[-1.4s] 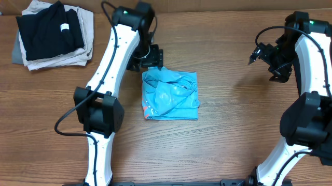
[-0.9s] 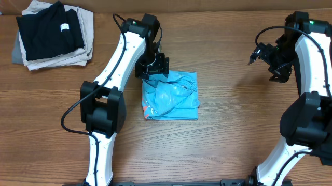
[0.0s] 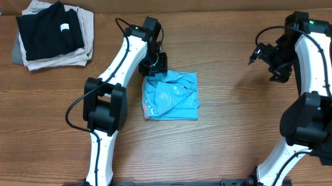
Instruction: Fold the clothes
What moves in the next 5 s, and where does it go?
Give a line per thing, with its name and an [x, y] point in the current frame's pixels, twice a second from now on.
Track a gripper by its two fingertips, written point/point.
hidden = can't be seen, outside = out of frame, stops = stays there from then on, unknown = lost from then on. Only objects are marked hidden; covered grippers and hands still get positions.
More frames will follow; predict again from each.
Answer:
blue printed T-shirt: [171, 95] [173, 95] [174, 94] [176, 94] [176, 93] [176, 93] [176, 93] [178, 92] [179, 94] [180, 97] [180, 97]
robot's left gripper: [156, 76]/[166, 74] [166, 73]/[166, 73] [189, 65]/[189, 65] [192, 70]/[204, 70] [169, 81]/[187, 81] [168, 88]/[173, 89] [175, 89]/[175, 89] [188, 107]/[190, 108] [194, 125]/[197, 126] [197, 109]/[210, 115] [179, 81]/[190, 82]

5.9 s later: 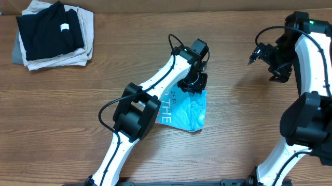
robot's left gripper: [197, 92]/[201, 92] [204, 90]/[204, 90] [208, 91]/[210, 91] [219, 117]/[225, 119] [187, 80]/[198, 81] [189, 86]/[200, 88] [187, 88]/[194, 90] [190, 95]/[190, 95] [197, 94]/[197, 94] [203, 102]/[208, 103] [189, 99]/[196, 101]

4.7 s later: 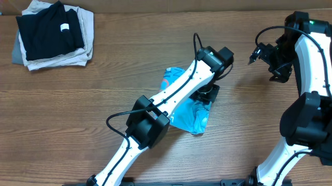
blue printed T-shirt: [185, 99] [185, 100] [187, 101] [187, 101] [187, 101] [188, 101] [188, 101] [188, 101] [188, 101] [188, 101] [191, 103]
robot's left gripper: [196, 101]/[203, 103] [200, 111]/[205, 113] [220, 128]/[221, 129] [199, 91]/[201, 92] [210, 88]/[214, 89] [215, 92]/[217, 92] [196, 78]/[201, 80] [195, 98]/[196, 99] [208, 110]/[208, 110] [163, 76]/[187, 78] [161, 90]/[181, 87]

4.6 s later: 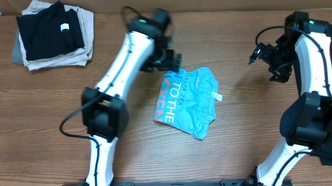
blue printed T-shirt: [188, 101] [192, 103] [196, 105] [185, 92] [152, 68] [109, 35] [85, 29] [65, 30] [57, 30] stops
robot's left gripper: [154, 72]/[178, 72] [162, 91]/[181, 89] [174, 98]/[186, 96] [177, 96]/[178, 96] [132, 59]/[133, 59] [99, 24]/[100, 24] [67, 13]/[68, 13] [27, 23]/[28, 23] [16, 31]/[27, 28] [7, 35]/[23, 28] [57, 30]/[57, 30]

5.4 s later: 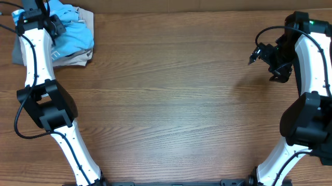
robot's left gripper: [53, 31]/[53, 31] [47, 19]/[47, 19] [48, 25]/[52, 23] [26, 14]/[32, 11] [32, 34]/[38, 31] [14, 28]/[29, 20] [31, 14]/[60, 1] [46, 27]/[73, 14] stops
robot's right gripper: [249, 64]/[270, 79] [249, 64]/[270, 79] [249, 64]/[270, 79] [249, 64]/[270, 79] [249, 64]/[270, 79] [249, 64]/[270, 79] [248, 58]/[267, 73] [249, 64]/[273, 79] [254, 73]/[282, 86] [256, 75]/[285, 87] [262, 78]/[293, 85]

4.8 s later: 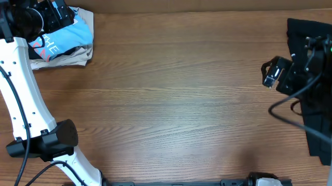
robot's left gripper: [46, 27]/[73, 14] [46, 27]/[73, 14] [46, 27]/[73, 14] [46, 27]/[73, 14] [46, 27]/[73, 14] [46, 27]/[73, 14] [60, 51]/[85, 38] [72, 76]/[98, 68] [77, 94]/[104, 91] [78, 109]/[103, 104] [80, 112]/[107, 108]
robot's right gripper: [262, 68]/[294, 78] [256, 95]/[285, 97] [240, 102]/[266, 99] [242, 102]/[267, 102] [241, 104]/[265, 105] stops

